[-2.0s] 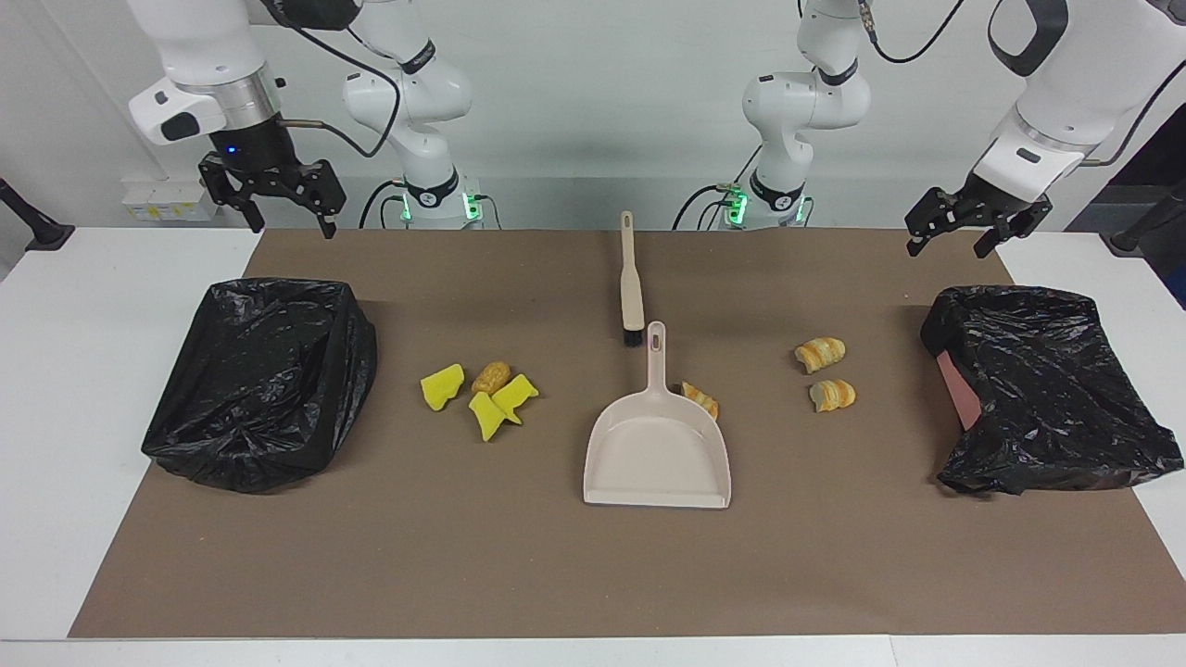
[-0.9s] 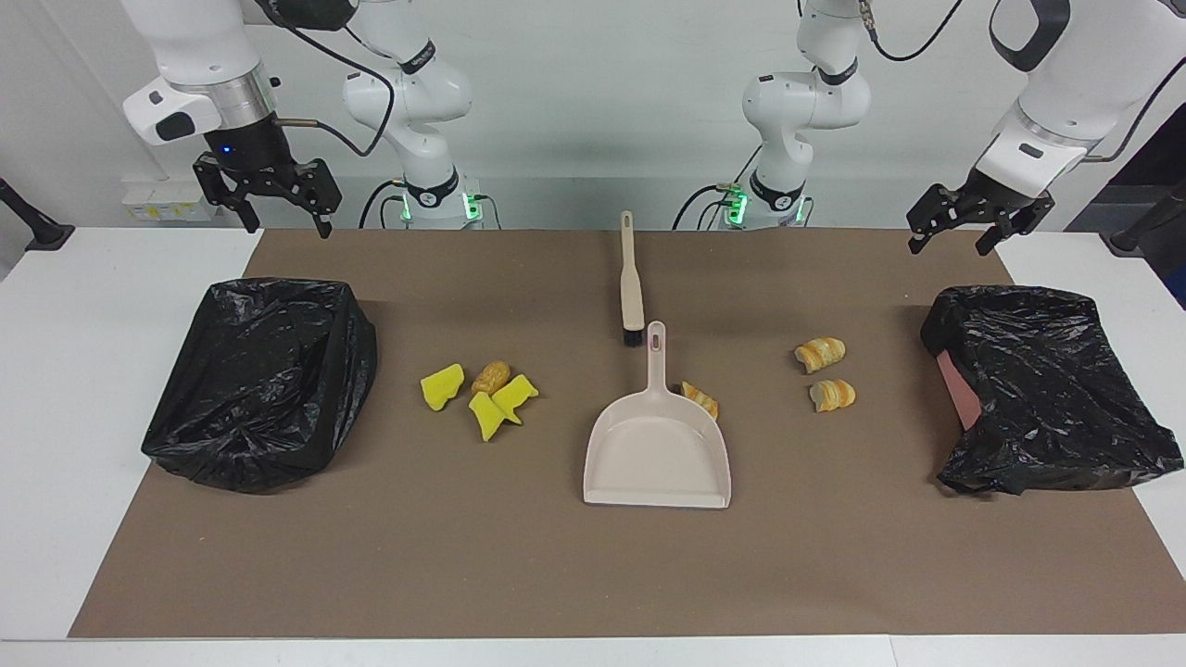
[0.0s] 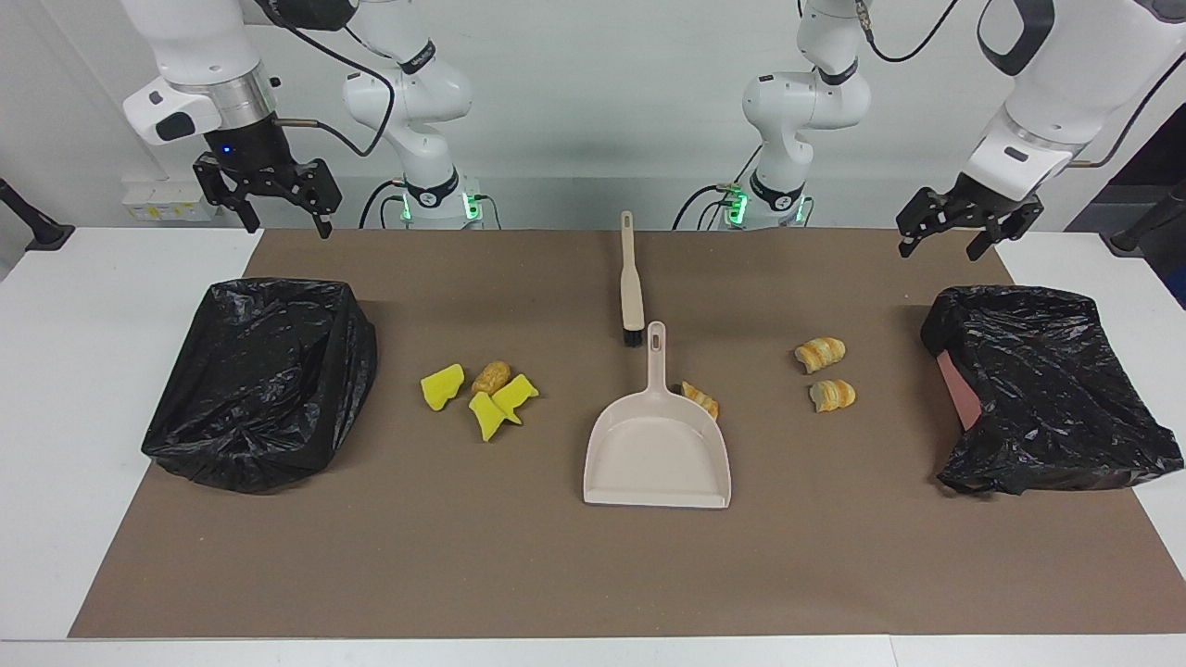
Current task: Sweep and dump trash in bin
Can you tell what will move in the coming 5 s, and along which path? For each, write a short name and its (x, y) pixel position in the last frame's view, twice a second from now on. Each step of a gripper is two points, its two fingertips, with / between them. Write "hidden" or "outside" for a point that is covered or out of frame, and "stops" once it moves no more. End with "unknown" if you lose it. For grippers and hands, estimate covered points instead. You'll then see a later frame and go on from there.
beige hand brush: (632, 289) (632, 289) (632, 289) (632, 289) (632, 289) (632, 289) (632, 289) (628, 289) (655, 290) (735, 306) (833, 328)
robot's left gripper: (906, 253)/(969, 255) (820, 274)/(881, 285) (747, 263)/(805, 276) (661, 257)/(713, 265) (613, 253)/(658, 260) (601, 245)/(644, 252) (607, 248)/(637, 253) (617, 249)/(631, 251) (637, 244)/(649, 243) (707, 267)/(719, 264) (793, 292)/(804, 288)
robot's right gripper: (257, 230)/(324, 234) (257, 230)/(324, 234) (257, 230)/(324, 234) (257, 230)/(324, 234) (257, 230)/(324, 234) (257, 230)/(324, 234) (257, 230)/(324, 234) (257, 230)/(324, 234) (258, 229)/(326, 234) (322, 230)/(389, 230) (447, 296)/(507, 295)

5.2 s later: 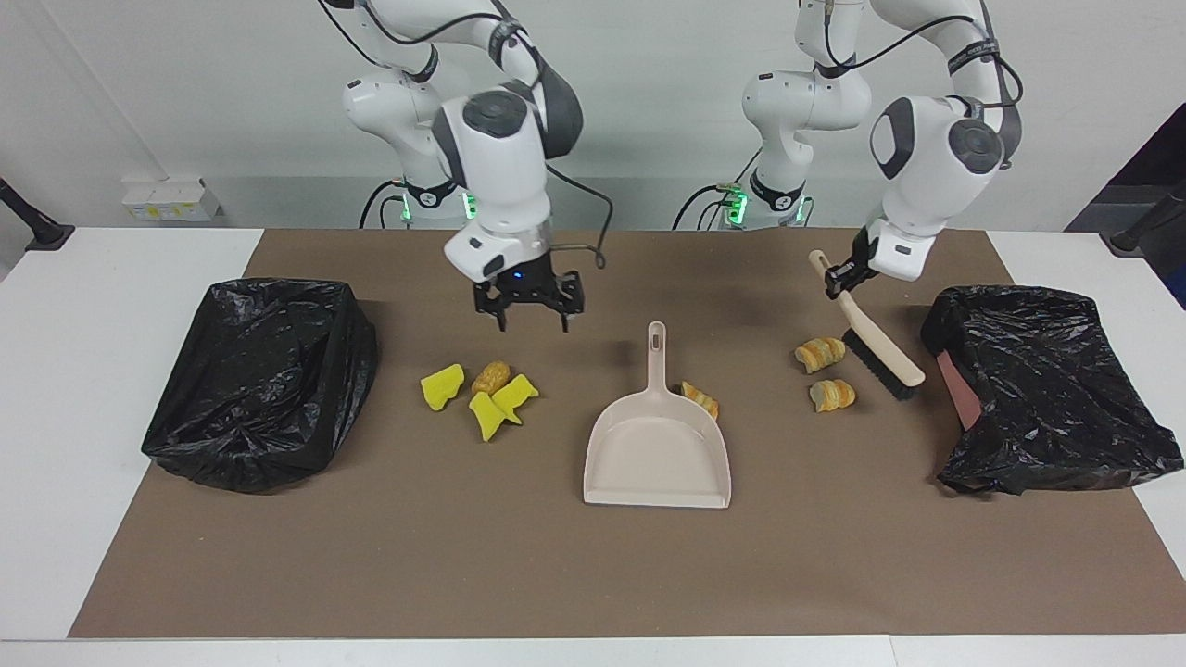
beige hand brush: (875, 337) (872, 343) (838, 359) (795, 363) (765, 363) (759, 363) (751, 361) (715, 352) (672, 342) (684, 352) (707, 380)
beige dustpan: (656, 441) (656, 441) (655, 441) (650, 441) (631, 439) (595, 386) (610, 373) (624, 370) stops
small croissant: (819, 352) (818, 352) (796, 354) (753, 354) (726, 356) (720, 356) (711, 353) (687, 346) (658, 338) (644, 341) (642, 345)
small croissant: (832, 395) (831, 395) (811, 394) (767, 391) (739, 389) (732, 389) (722, 387) (686, 382) (650, 377) stops
small croissant: (699, 402) (699, 402) (699, 402) (699, 402) (699, 402) (699, 402) (698, 403) (686, 408) (674, 413) stops
robot's left gripper: (831, 296)/(842, 291) (841, 300)/(852, 298) (813, 317)/(826, 316) (766, 319)/(778, 318) (741, 321)/(753, 320) (736, 319)/(748, 319) (730, 318)/(742, 317) (701, 311)/(714, 311) (651, 295)/(663, 296) (657, 297)/(669, 298) (703, 347)/(715, 347)
robot's right gripper: (503, 327)/(560, 327) (601, 345)/(654, 346) (622, 363)/(672, 362) (638, 368)/(656, 368) (584, 362)/(602, 357) (514, 336)/(524, 323) (540, 349)/(545, 334) (554, 349)/(558, 335) stops

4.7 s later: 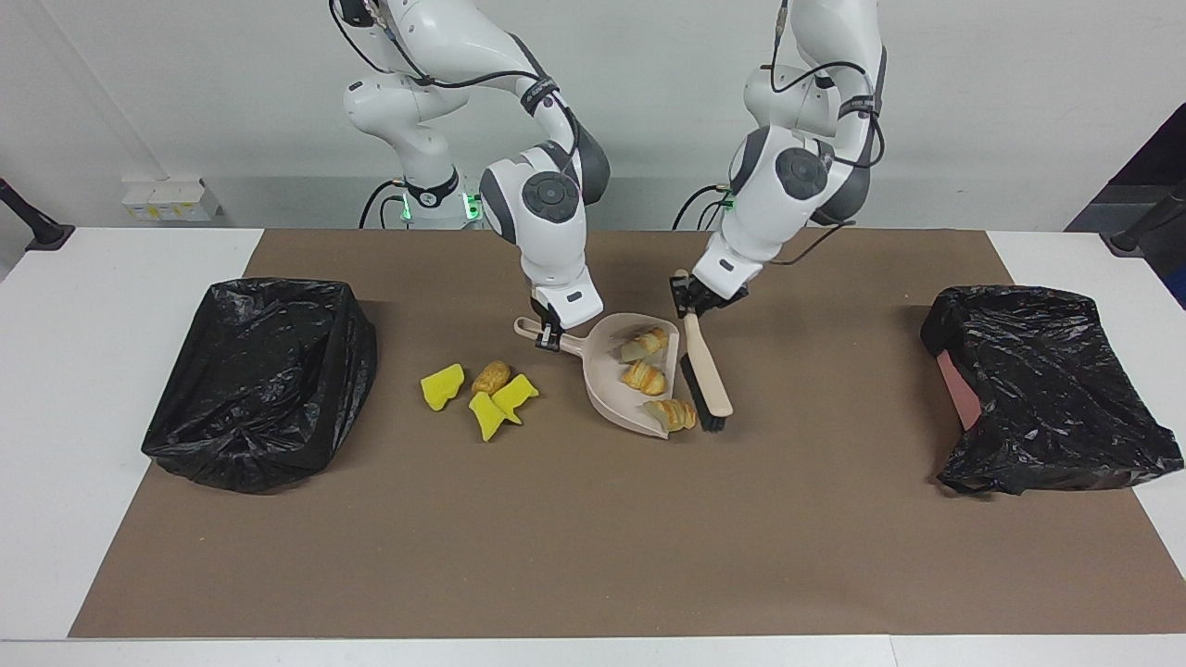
beige hand brush: (702, 363) (709, 389) (672, 376) (743, 385) (736, 355) (683, 317) (668, 308) stops
beige dustpan: (625, 369) (625, 369) (625, 369) (623, 371) (551, 371) (396, 355) (250, 324) (193, 316) (180, 315) (173, 304) (221, 303)
small croissant: (643, 345) (641, 345) (633, 336) (630, 335) (569, 330) (432, 315) (296, 290) (241, 284) (268, 291) (282, 295) (278, 295)
small croissant: (643, 378) (643, 378) (622, 368) (617, 369) (545, 365) (396, 349) (257, 320) (204, 314) (248, 320) (274, 325) (274, 326)
small croissant: (671, 413) (669, 413) (629, 400) (623, 400) (537, 402) (371, 388) (226, 357) (179, 349) (247, 352) (286, 353) (287, 352)
robot's left gripper: (681, 316)/(693, 316) (698, 345)/(710, 346) (655, 322)/(667, 324) (725, 333)/(738, 333) (710, 311)/(722, 308) (661, 271)/(673, 270) (650, 268)/(662, 267) (650, 286)/(689, 280) (703, 340)/(747, 328) (786, 369)/(833, 361) (859, 342)/(914, 341)
robot's right gripper: (553, 349)/(558, 335) (553, 349)/(558, 335) (553, 348)/(558, 334) (551, 348)/(556, 334) (471, 331)/(481, 317) (320, 301)/(335, 288) (165, 275)/(181, 262) (90, 259)/(106, 246) (81, 270)/(93, 254) (67, 264)/(78, 248) (97, 225)/(111, 210)

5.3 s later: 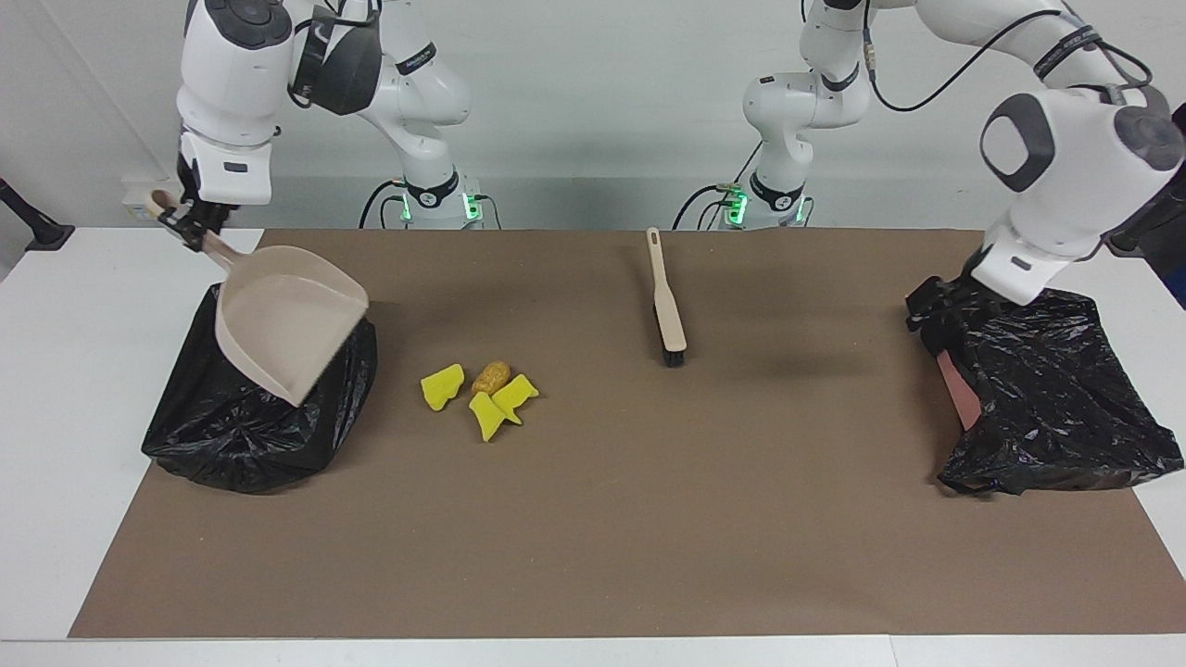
beige dustpan: (284, 315) (416, 353) (525, 400) (614, 441) (661, 470) stops
robot's left gripper: (910, 327)/(966, 327) (917, 298)/(976, 295) (924, 260)/(985, 258) (921, 256)/(982, 255) (925, 256)/(986, 254) (925, 256)/(986, 254) (923, 256)/(984, 255) (864, 271)/(929, 275) (762, 314)/(824, 323) (695, 361)/(752, 370) (656, 392)/(709, 399)
robot's right gripper: (187, 245)/(203, 233) (358, 271)/(378, 264) (490, 318)/(509, 315) (596, 356)/(615, 355) (652, 390)/(671, 390) (653, 395)/(672, 395) (643, 375)/(693, 374) (639, 310)/(690, 305) (630, 271)/(674, 266) (628, 266)/(670, 259) (638, 266)/(659, 263)

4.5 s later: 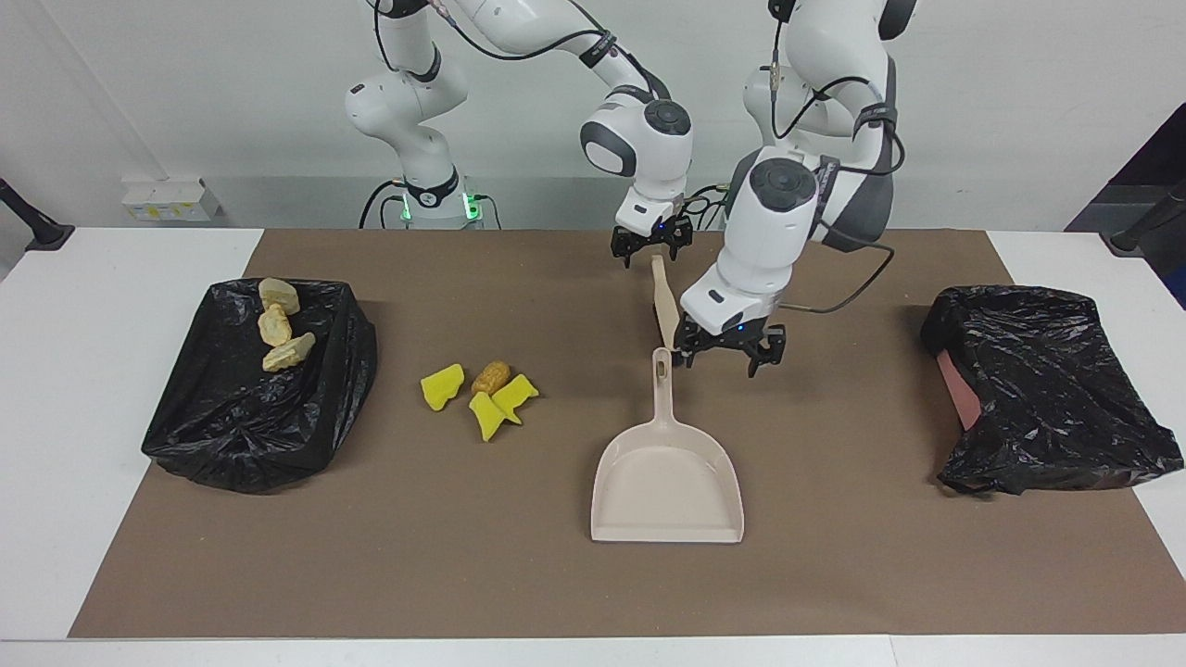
beige hand brush: (667, 308) (664, 308) (658, 308) (624, 311) (546, 325) (444, 350) (401, 367) (441, 371) (513, 369) (549, 359) (569, 344)
beige dustpan: (667, 476) (666, 476) (668, 477) (693, 483) (736, 470) (734, 422) (701, 390) (680, 377) (674, 368) stops
yellow sponge piece: (441, 385) (441, 385) (441, 385) (441, 385) (441, 385) (441, 385) (441, 385) (472, 381) (539, 373) (595, 359) (645, 342)
yellow sponge piece: (486, 415) (486, 415) (486, 415) (486, 415) (486, 415) (486, 415) (486, 415) (494, 415) (544, 414) (577, 417) (598, 423)
yellow sponge piece: (513, 395) (513, 395) (513, 395) (513, 395) (513, 395) (513, 395) (513, 395) (525, 400) (575, 401) (610, 400) (634, 399)
small brown potato: (491, 378) (491, 378) (491, 378) (491, 378) (491, 378) (491, 378) (491, 378) (508, 377) (566, 368) (614, 361) (652, 355)
robot's left gripper: (691, 365)/(748, 373) (653, 394)/(706, 400) (659, 398)/(681, 400) (689, 404)/(707, 407) (764, 389)/(783, 397) (798, 363)/(810, 376) (768, 350)/(775, 364) (749, 345)/(754, 359) (742, 338)/(747, 351) (733, 338)/(737, 351) (730, 341)/(735, 354)
robot's right gripper: (628, 265)/(670, 258) (640, 266)/(658, 263) (642, 264)/(654, 263) (610, 264)/(622, 263) (542, 263)/(556, 263) (450, 292)/(465, 294) (395, 309)/(410, 310) (436, 317)/(449, 317) (502, 313)/(515, 312) (576, 306)/(588, 303) (608, 285)/(621, 282)

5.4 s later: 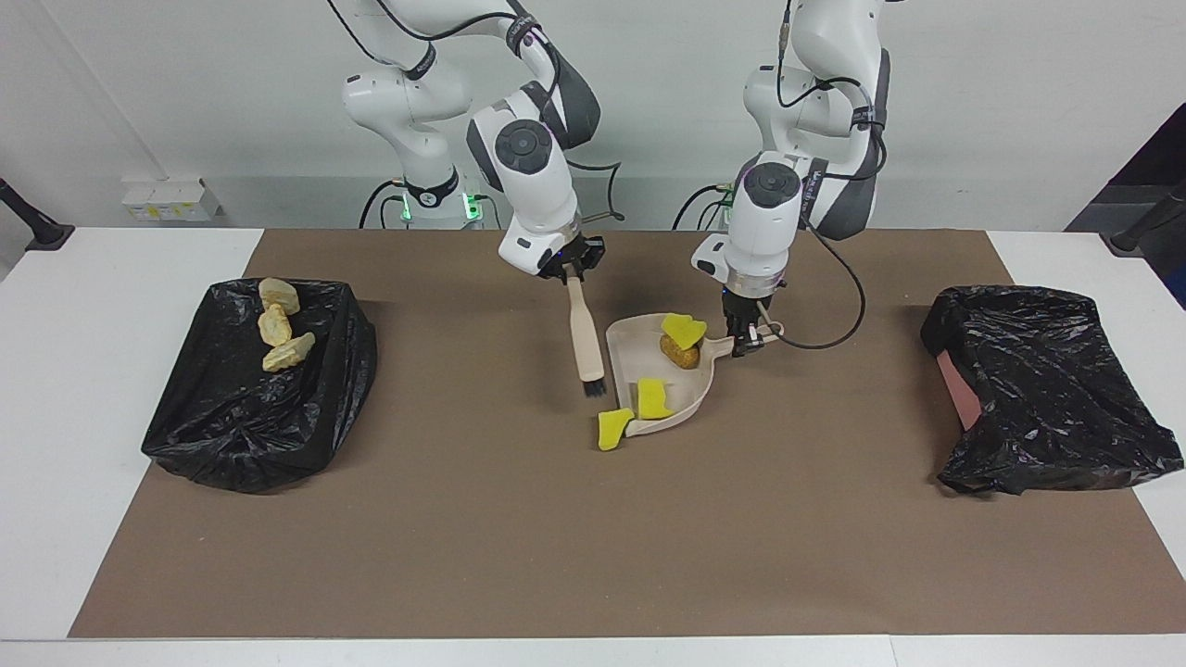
beige hand brush: (584, 333) (553, 378) (593, 380) (617, 356) (581, 330) (588, 297) (595, 288) stops
beige dustpan: (665, 369) (673, 371) (672, 369) (673, 370) (701, 377) (765, 381) (856, 366) (955, 345) (1022, 345) (1082, 355) (1105, 354)
yellow sponge piece: (682, 330) (693, 331) (693, 329) (696, 330) (723, 336) (788, 335) (882, 320) (984, 302) (1029, 305) (1060, 319) (1027, 335)
yellow sponge piece: (613, 428) (618, 429) (639, 405) (659, 387) (687, 391) (750, 395) (840, 381) (938, 360) (996, 363) (1042, 377) (1036, 387)
yellow sponge piece: (652, 398) (665, 402) (677, 394) (691, 388) (720, 394) (787, 399) (881, 386) (981, 367) (1039, 368) (1088, 379) (1088, 384)
small brown potato: (680, 350) (689, 351) (689, 349) (691, 350) (716, 354) (780, 356) (870, 343) (968, 324) (1020, 326) (1060, 337) (1038, 348)
robot's left gripper: (733, 343)/(738, 356) (744, 344)/(750, 358) (742, 340)/(748, 353) (741, 342)/(747, 355) (773, 352)/(779, 366) (843, 347)/(851, 362) (943, 344)/(954, 359) (1042, 327)/(1051, 342) (1152, 298)/(1164, 313) outside outside
robot's right gripper: (564, 282)/(578, 279) (512, 323)/(526, 320) (556, 332)/(569, 327) (592, 297)/(604, 294) (565, 274)/(579, 273) (578, 234)/(591, 234) (586, 234)/(598, 233) (585, 241)/(596, 240) (586, 247)/(602, 247) (580, 250)/(617, 248) (560, 267)/(607, 266)

